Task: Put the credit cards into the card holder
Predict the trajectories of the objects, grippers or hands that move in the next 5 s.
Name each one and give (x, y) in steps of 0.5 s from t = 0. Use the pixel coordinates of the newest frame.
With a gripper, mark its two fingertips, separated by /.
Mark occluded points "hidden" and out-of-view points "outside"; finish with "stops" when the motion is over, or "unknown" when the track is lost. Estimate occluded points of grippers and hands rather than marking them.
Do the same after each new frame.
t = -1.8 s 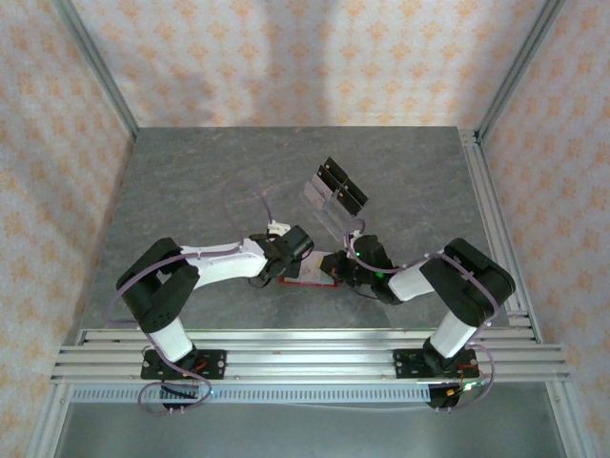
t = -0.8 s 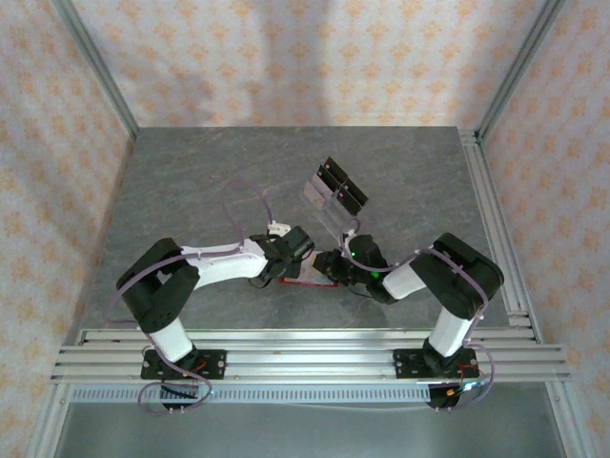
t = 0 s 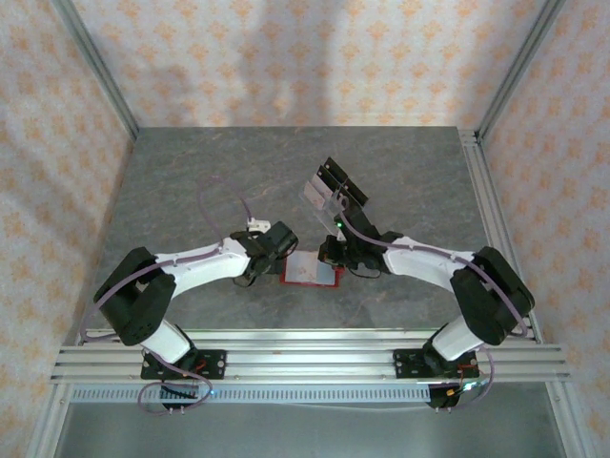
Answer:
robot's right gripper: (321, 256)/(321, 256) (320, 267)/(320, 267) (312, 266)/(312, 266) (302, 265)/(302, 265) (311, 269)/(311, 269) (307, 267)/(307, 267) (306, 261)/(317, 261) (316, 256)/(329, 256) (326, 277)/(336, 280) stops

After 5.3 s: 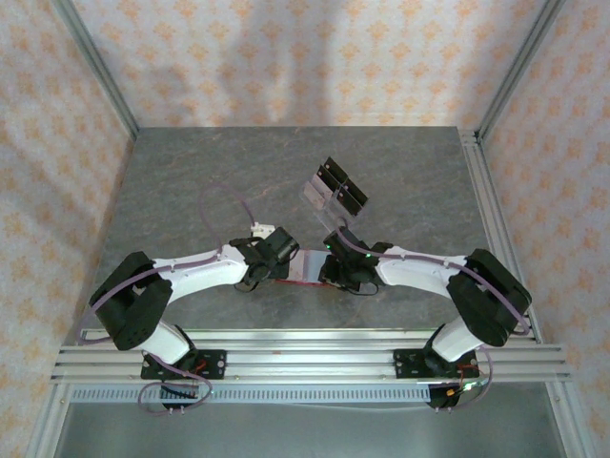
robot's left gripper: (244, 260)/(278, 263) (244, 260)/(278, 263) (238, 259)/(273, 260) (231, 257)/(267, 253) (232, 261)/(266, 259) stops
robot's right gripper: (324, 278)/(330, 281) (326, 281)/(326, 281) (310, 261)/(310, 261) (296, 261)/(302, 263) (323, 261)/(331, 262) (327, 263)/(337, 264) (324, 279)/(334, 282) (320, 278)/(330, 281) (319, 277)/(328, 280) (319, 277)/(323, 278) (319, 275)/(319, 275)

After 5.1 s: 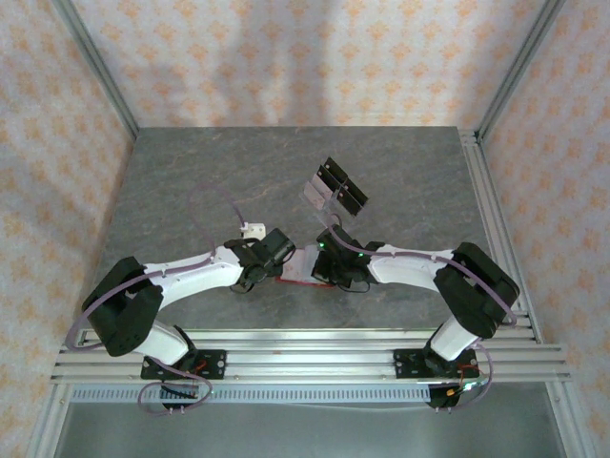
red card holder: (305, 267) (304, 265) (303, 264) (302, 264) (309, 264) (320, 263) stops
pale pink credit card: (293, 265) (292, 260) (291, 258) (291, 258) (297, 260) (307, 265) stops
robot's left gripper: (235, 260)/(270, 259) (234, 257)/(268, 255) (223, 252)/(259, 247) (226, 252)/(261, 248) (228, 247)/(264, 243) (228, 247)/(264, 243) (231, 250)/(267, 246) stops
robot's right gripper: (318, 275)/(318, 275) (298, 262)/(298, 262) (275, 253)/(284, 257) (281, 253)/(292, 257) (297, 273)/(307, 274) (318, 255)/(329, 255) (311, 188)/(322, 186) (310, 189)/(319, 187) (312, 193)/(318, 191) (315, 191)/(315, 191) (306, 184)/(306, 184)

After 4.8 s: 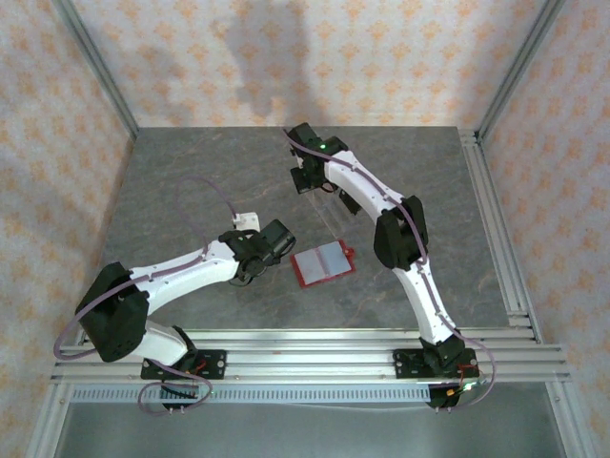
red card holder: (322, 263) (322, 263) (322, 263) (315, 260) (312, 258) stops
pale pink credit card: (308, 187) hidden (348, 238) (339, 244) (331, 247) (324, 249) (320, 250) stops
robot's left gripper: (230, 252)/(265, 247) (253, 253)/(288, 255) (272, 260)/(305, 265) (265, 257)/(298, 263) (257, 253)/(290, 259) (253, 258)/(286, 261) stops
robot's right gripper: (308, 184)/(308, 184) (322, 192)/(322, 192) (354, 231)/(354, 231) (344, 244)/(344, 244) (332, 249)/(332, 249) (324, 248)/(324, 248) stops

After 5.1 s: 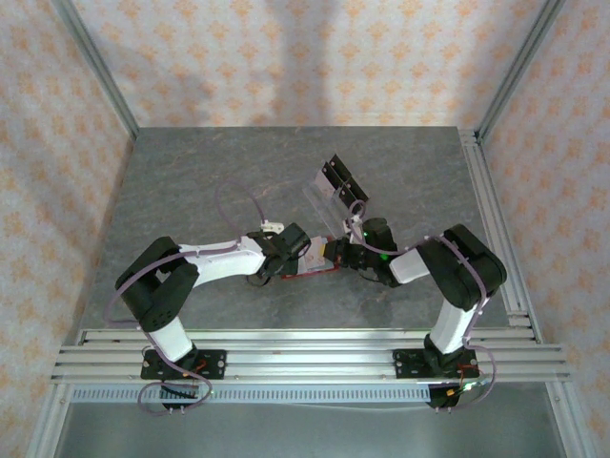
pale pink credit card: (318, 251) (316, 253) (314, 253) (311, 253) (308, 253) (305, 254) (302, 255) (297, 256) (293, 255) (291, 255) (297, 256)
robot's left gripper: (252, 259)/(285, 261) (252, 259)/(285, 261) (252, 259)/(285, 261) (252, 259)/(285, 261) (251, 258)/(284, 260) (238, 252)/(272, 250) (231, 265)/(265, 264) (234, 264)/(267, 264) stops
robot's right gripper: (320, 252)/(320, 252) (318, 254)/(318, 254) (315, 253)/(315, 253) (312, 255)/(312, 255) (310, 247)/(318, 251) (317, 237)/(318, 237) (319, 257)/(319, 257) (310, 256)/(310, 256) (299, 255)/(299, 255) (312, 252)/(312, 252) (322, 257)/(322, 257)

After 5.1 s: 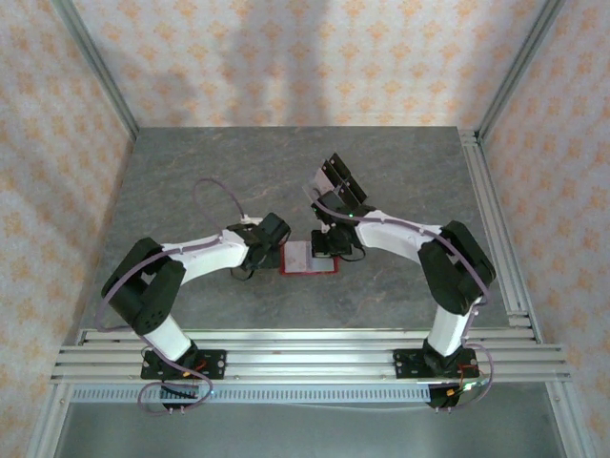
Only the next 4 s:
robot's left gripper: (235, 257)/(268, 256) (237, 257)/(269, 257) (237, 257)/(270, 257) (237, 257)/(270, 257) (238, 252)/(271, 252) (250, 253)/(283, 254) stops
robot's right gripper: (319, 253)/(319, 253) (310, 250)/(310, 250) (306, 252)/(306, 252) (301, 253)/(301, 253) (299, 240)/(304, 240) (314, 250)/(324, 250) (317, 252)/(328, 251) (312, 244)/(324, 243) (310, 248)/(322, 247)

